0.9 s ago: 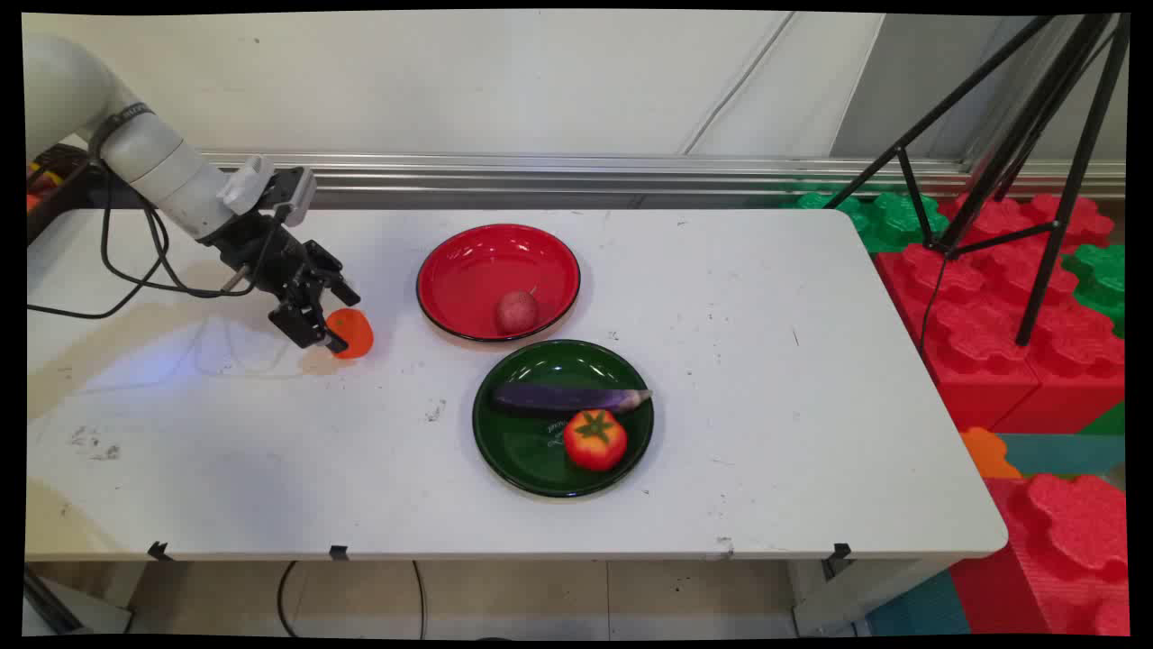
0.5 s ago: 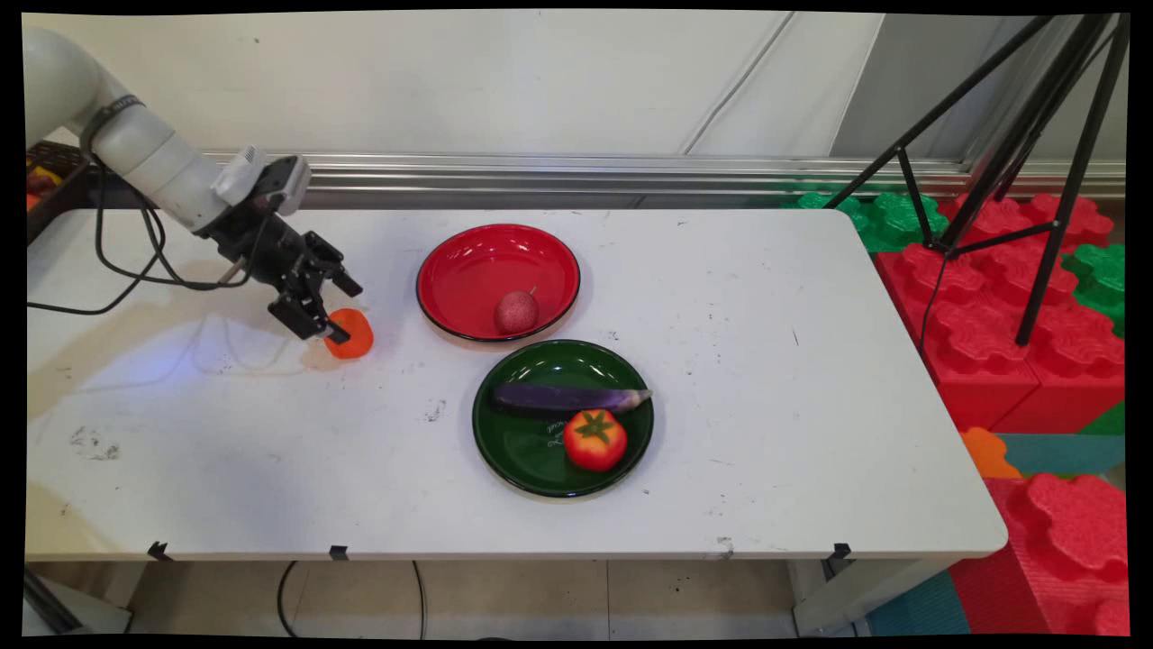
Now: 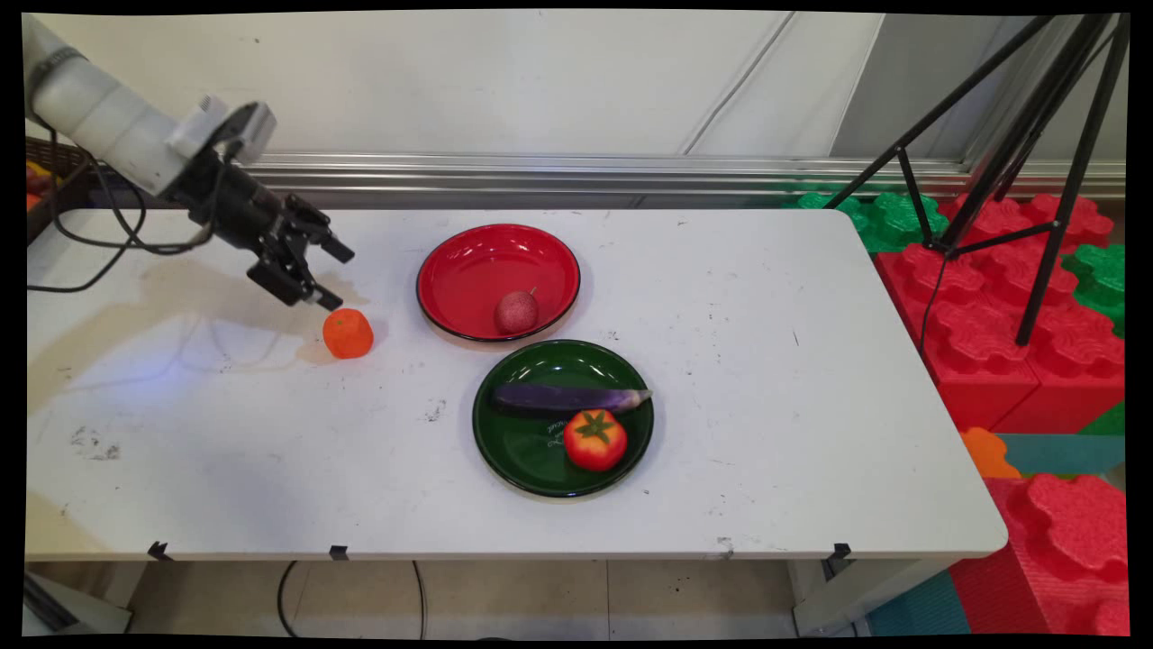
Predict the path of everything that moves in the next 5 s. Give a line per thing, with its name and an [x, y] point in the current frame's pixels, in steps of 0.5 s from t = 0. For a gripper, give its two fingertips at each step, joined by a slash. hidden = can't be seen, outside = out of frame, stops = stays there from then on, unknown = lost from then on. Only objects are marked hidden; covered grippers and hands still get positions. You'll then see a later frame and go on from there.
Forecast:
black robot gripper: [339, 305]/[349, 258] [327, 264]/[339, 217] [320, 238]/[331, 191] [330, 231]/[344, 183] [371, 251]/[388, 198] [422, 291]/[439, 235] [466, 339]/[481, 281] [487, 380]/[501, 320] [498, 409]/[510, 348] [501, 419]/[512, 360] [503, 415]/[514, 367]

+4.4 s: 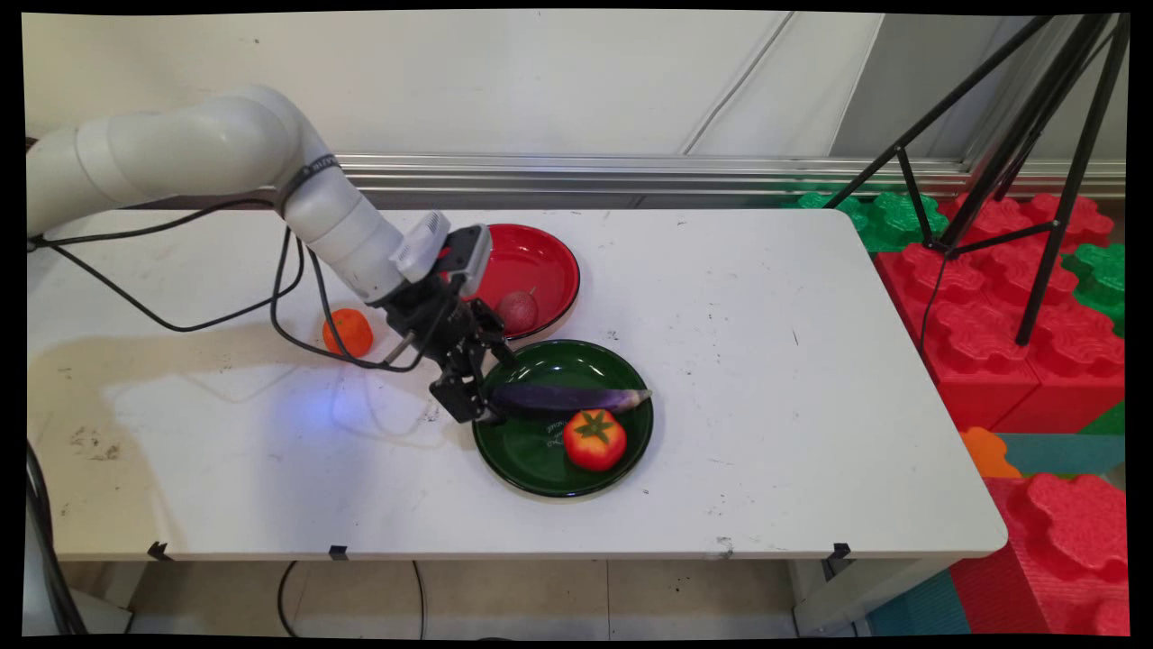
purple eggplant: [569, 398] [569, 398] [569, 398] [569, 397] [565, 378] [517, 365] [463, 353] [408, 354] [366, 371] [349, 385] [343, 390]
black robot gripper: [501, 420]/[512, 359] [503, 416]/[513, 366] [505, 411]/[515, 372] [506, 406]/[517, 377] [498, 388]/[511, 361] [449, 375]/[464, 349] [392, 363]/[410, 338] [337, 362]/[357, 337] [295, 373]/[318, 349] [281, 380]/[304, 356] [275, 388]/[310, 352]

